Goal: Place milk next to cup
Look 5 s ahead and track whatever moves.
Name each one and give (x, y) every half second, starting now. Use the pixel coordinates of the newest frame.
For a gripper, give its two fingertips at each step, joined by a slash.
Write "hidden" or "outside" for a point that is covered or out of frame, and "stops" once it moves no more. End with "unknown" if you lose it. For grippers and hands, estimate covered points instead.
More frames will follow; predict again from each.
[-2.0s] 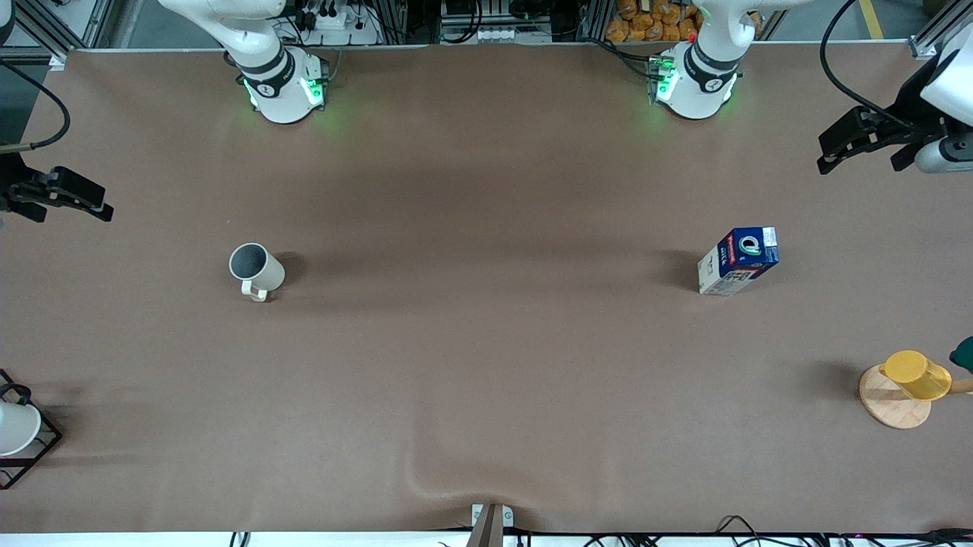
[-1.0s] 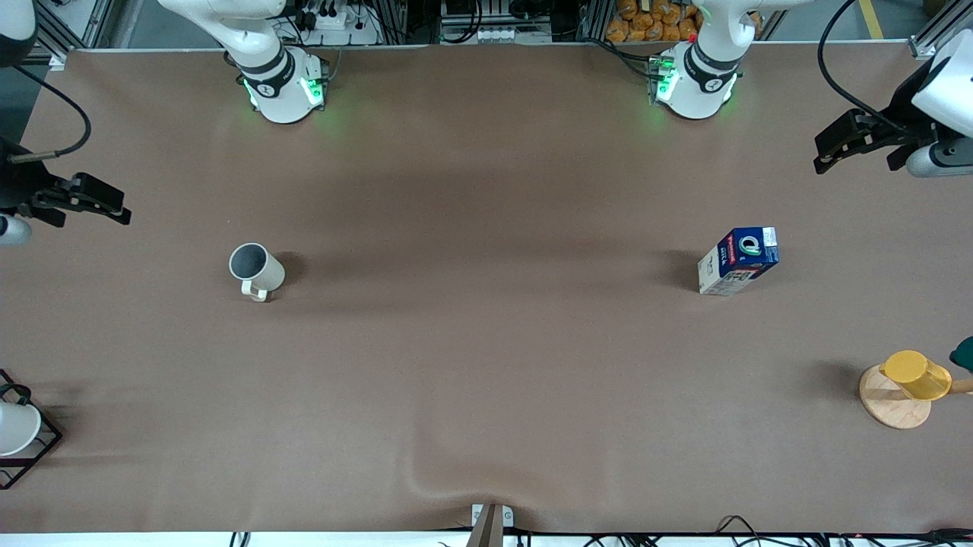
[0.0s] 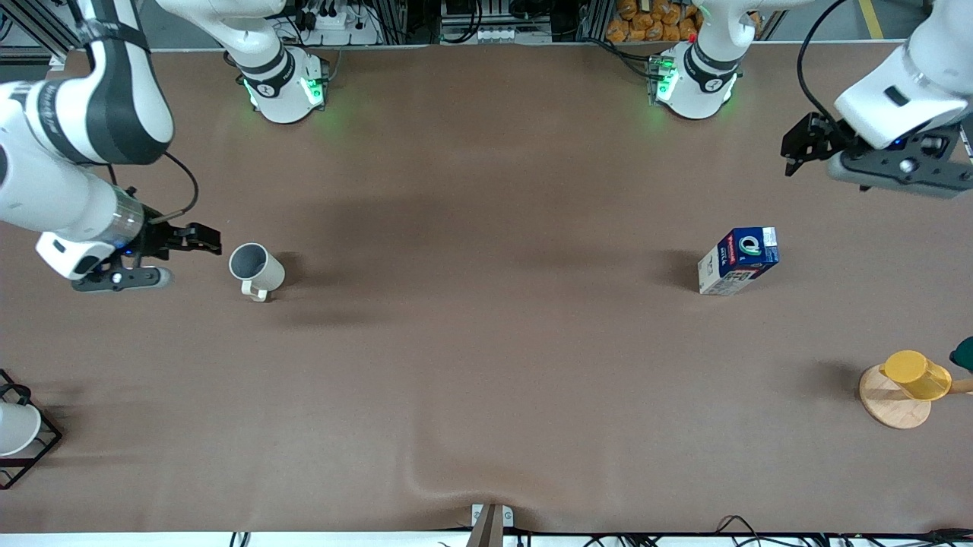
white-grey mug: (257, 270) (257, 270) (257, 270) (258, 274) (260, 276) (304, 266) (382, 256) (429, 256) (441, 250) stops
robot's left gripper: (790, 172)/(859, 186) (783, 192)/(838, 222) (771, 200)/(807, 242) (766, 201)/(783, 247) (762, 208)/(770, 254) (760, 211)/(765, 255) (758, 214)/(762, 258) (758, 219)/(762, 263) (760, 220)/(764, 263) (756, 224)/(760, 267) (752, 228)/(756, 271)
robot's right gripper: (167, 254)/(216, 249) (205, 270)/(249, 266) (233, 269)/(269, 265) (252, 273)/(277, 270) (265, 271)/(267, 271) (303, 261)/(305, 261) (402, 242)/(404, 242) (444, 260)/(447, 261) (459, 250)/(461, 250) (449, 245)/(472, 251) (416, 225)/(458, 237)

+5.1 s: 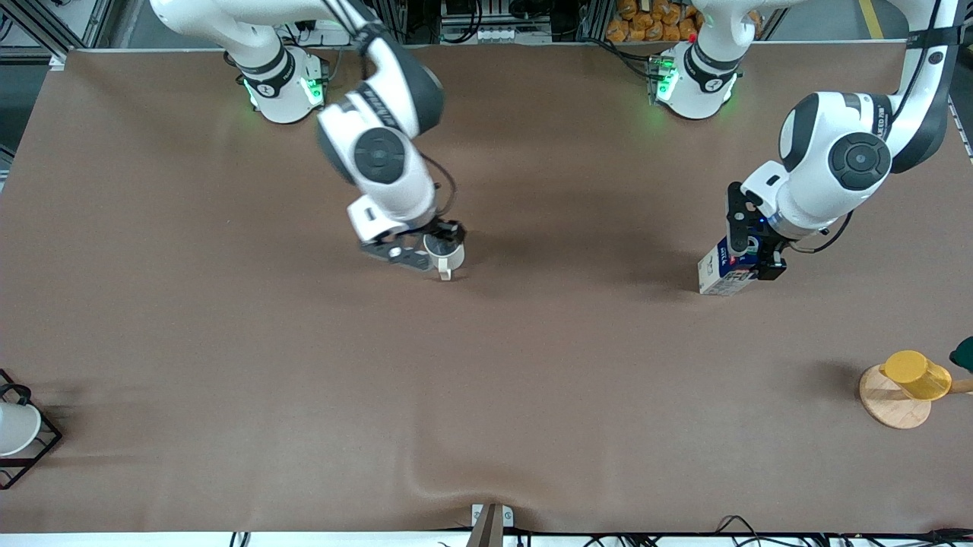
blue and white milk carton: (739, 260) (739, 260) (739, 264) (688, 249) (635, 233) (582, 217) (537, 205) (491, 193) (476, 192) (463, 190) (453, 190)
robot's left gripper: (752, 228)/(755, 271) (748, 233)/(751, 270) (750, 236)/(753, 270) (724, 219)/(734, 254) (658, 204)/(679, 236) (564, 180)/(591, 204) (505, 167)/(531, 189) (470, 164)/(499, 182) (452, 166)/(482, 181) (441, 167)/(473, 177) (429, 171)/(462, 178)
robot's right gripper: (408, 228)/(450, 240) (285, 256)/(332, 266) (157, 243)/(207, 244) (75, 218)/(137, 217) (73, 206)/(134, 205) (75, 196)/(133, 195) (69, 193)/(126, 188) stops

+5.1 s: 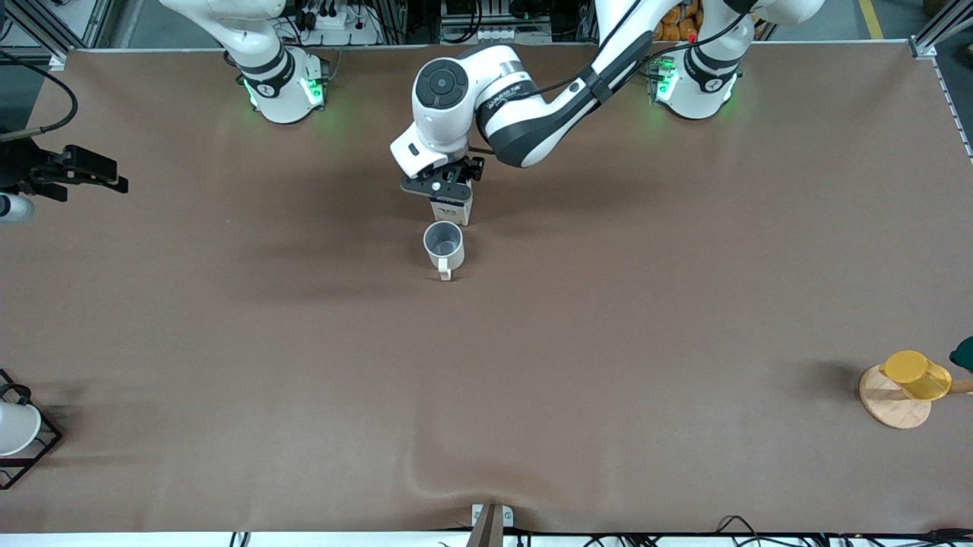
robot's left gripper: (428, 172)/(461, 178) (423, 174)/(456, 177) (423, 176)/(456, 179) (418, 178)/(461, 181) (407, 163)/(454, 167) (470, 164)/(525, 160) (633, 164)/(695, 151) (758, 182)/(821, 163) (835, 184)/(900, 169) (858, 183)/(922, 168) (811, 176)/(875, 169)
robot's right gripper: (68, 195)/(125, 187) (68, 196)/(125, 187) (60, 203)/(117, 197) (56, 205)/(114, 199) (53, 203)/(111, 198) (26, 199)/(88, 195) (16, 195)/(81, 191) stops

